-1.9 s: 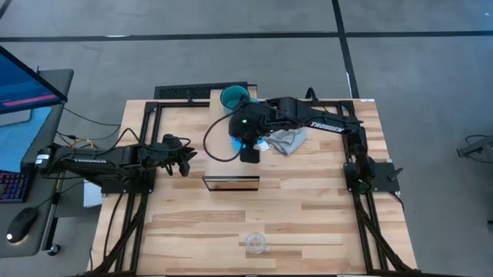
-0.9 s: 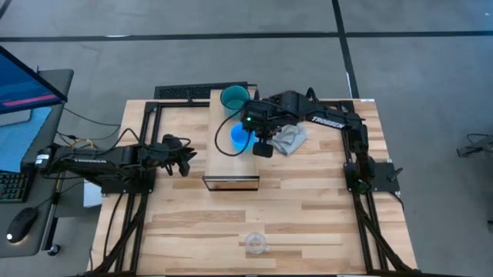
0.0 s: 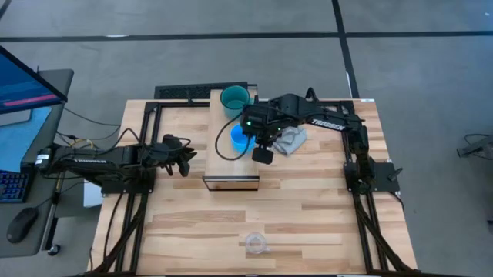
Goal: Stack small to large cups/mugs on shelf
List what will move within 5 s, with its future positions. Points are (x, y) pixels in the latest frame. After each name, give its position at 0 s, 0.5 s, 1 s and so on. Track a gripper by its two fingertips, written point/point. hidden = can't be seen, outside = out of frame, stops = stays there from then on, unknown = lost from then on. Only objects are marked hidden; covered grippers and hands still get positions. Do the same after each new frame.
blue plastic mug: (243, 138) (243, 138) (242, 138) (240, 136) (235, 135) stops
robot's left gripper: (195, 150)/(197, 153) (195, 150)/(197, 153) (195, 150)/(197, 153) (195, 150)/(197, 153) (195, 150)/(197, 153) (195, 150)/(197, 153) (195, 151)/(197, 154) (196, 151)/(198, 154) (188, 146)/(189, 149) (184, 144)/(185, 147) (185, 150)/(186, 153)
robot's right gripper: (258, 143)/(258, 143) (254, 148)/(254, 148) (253, 141)/(253, 141) (250, 138)/(250, 138) (246, 139)/(246, 139) (246, 139)/(246, 139) (252, 142)/(252, 142) (255, 134)/(255, 134) (262, 137)/(262, 137) (278, 150)/(278, 150) (282, 185)/(282, 185)

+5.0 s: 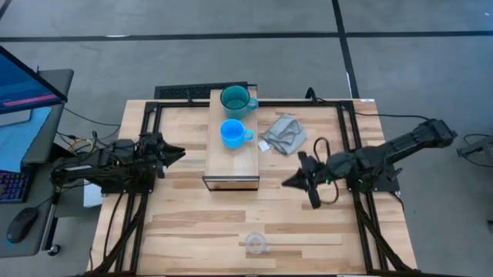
robot's left gripper: (185, 150)/(186, 153) (185, 151)/(186, 155) (185, 153)/(186, 156) (186, 159)/(186, 163) stops
robot's right gripper: (282, 185)/(282, 185) (283, 209)/(283, 207) (280, 205)/(279, 200) (279, 204)/(277, 199) (279, 205)/(277, 200) (280, 206)/(276, 196) (278, 202)/(277, 191) (268, 225)/(269, 213) (260, 237)/(262, 226) (258, 241)/(260, 232) (261, 236)/(264, 228)

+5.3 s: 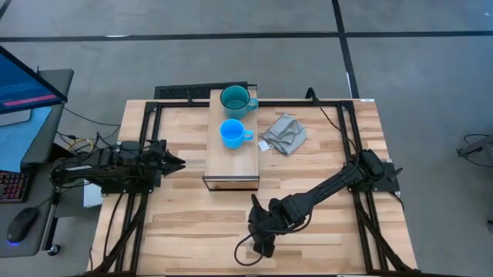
robot's right gripper: (261, 236)/(264, 228) (259, 237)/(262, 229) (258, 240)/(261, 232) (260, 241)/(262, 235) (260, 241)/(262, 235) (258, 245)/(260, 239) (258, 243)/(259, 240) (256, 244)/(258, 241) (258, 240)/(258, 239) (262, 231)/(262, 229) (264, 230)/(264, 227)

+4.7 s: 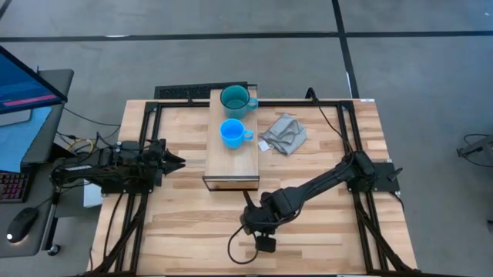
small clear cup: (255, 238) (255, 236) (255, 235) (255, 233) (253, 229) (251, 224) stops

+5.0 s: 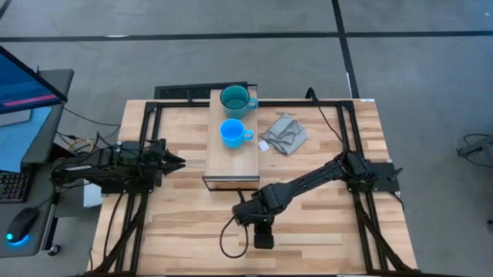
small clear cup: (251, 222) (250, 222) (250, 220) (247, 201) (244, 185) (246, 176) (250, 162) (243, 152) stops
robot's right gripper: (260, 233)/(260, 228) (259, 235)/(259, 231) (262, 232)/(262, 232) (261, 207)/(261, 207) (257, 190)/(257, 190) (260, 182)/(260, 182) (264, 155)/(264, 155) (255, 141)/(255, 141) (253, 145)/(253, 145) (254, 150)/(254, 150) (251, 150)/(251, 150)

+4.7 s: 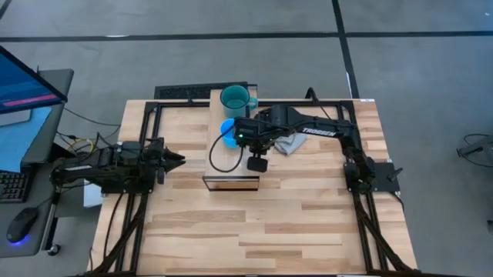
robot's right gripper: (253, 150)/(253, 150) (251, 151)/(251, 150) (251, 151)/(251, 148) (247, 151)/(247, 147) (247, 150)/(247, 146) (253, 144)/(254, 140) (260, 151)/(260, 150) (257, 158)/(257, 158) (256, 160)/(256, 160) (247, 159)/(247, 159) (242, 159)/(242, 159)

